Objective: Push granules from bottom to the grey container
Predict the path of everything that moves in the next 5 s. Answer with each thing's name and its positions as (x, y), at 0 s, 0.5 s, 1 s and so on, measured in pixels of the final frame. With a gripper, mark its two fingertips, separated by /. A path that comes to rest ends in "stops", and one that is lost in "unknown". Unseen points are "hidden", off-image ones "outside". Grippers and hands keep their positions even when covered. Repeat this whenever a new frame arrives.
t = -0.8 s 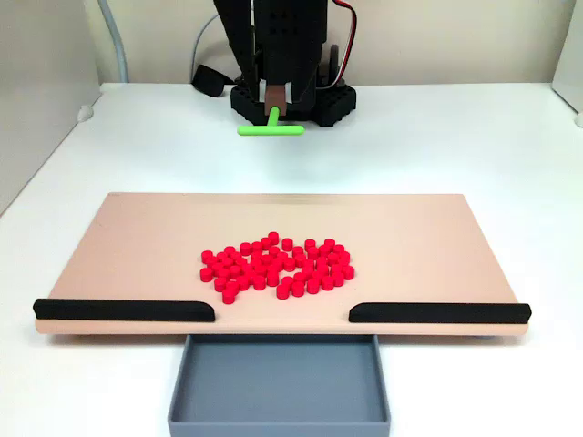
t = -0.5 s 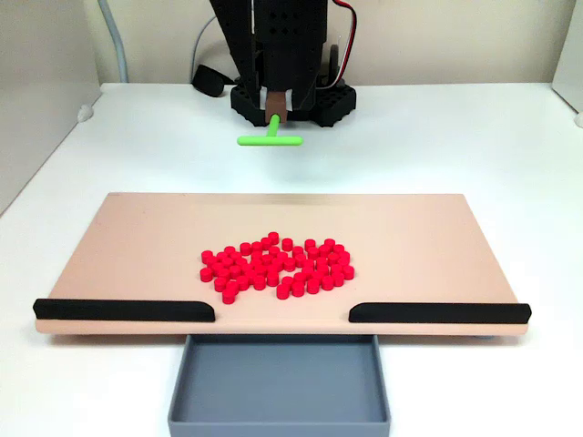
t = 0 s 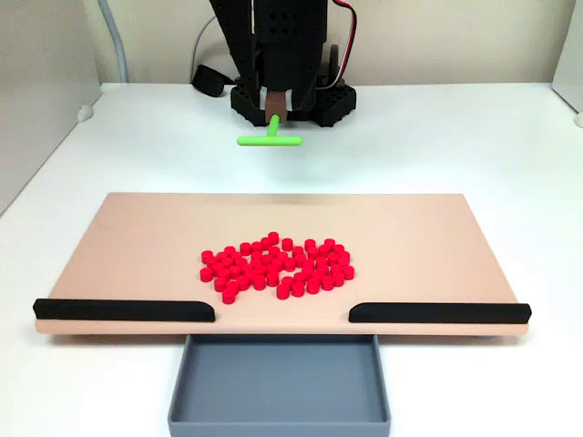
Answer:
green T-shaped pusher with brown handle: (272, 122) (276, 122) (278, 121) (280, 121) (279, 126) (276, 150) (275, 175) (275, 191) (274, 203) (274, 214) (276, 228)
black robot gripper: (260, 108)/(292, 109) (262, 108)/(295, 109) (264, 108)/(296, 109) (265, 107)/(297, 108) (264, 112)/(297, 113) (261, 135)/(292, 136) (260, 159)/(291, 160) (260, 174)/(291, 175) (259, 185)/(291, 186) (258, 196)/(290, 196) (261, 208)/(293, 209)

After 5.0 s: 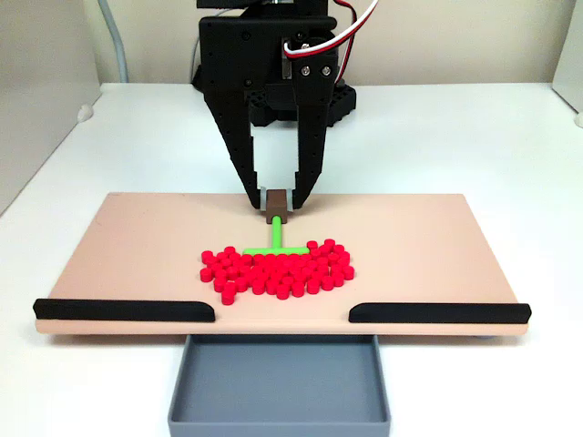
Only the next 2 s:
green T-shaped pusher with brown handle: (276, 228) (278, 207) (278, 164) (281, 116) (288, 112)
black robot gripper: (261, 208)/(293, 209) (261, 188)/(294, 188) (261, 147)/(294, 147) (264, 103)/(297, 103) (270, 99)/(303, 100)

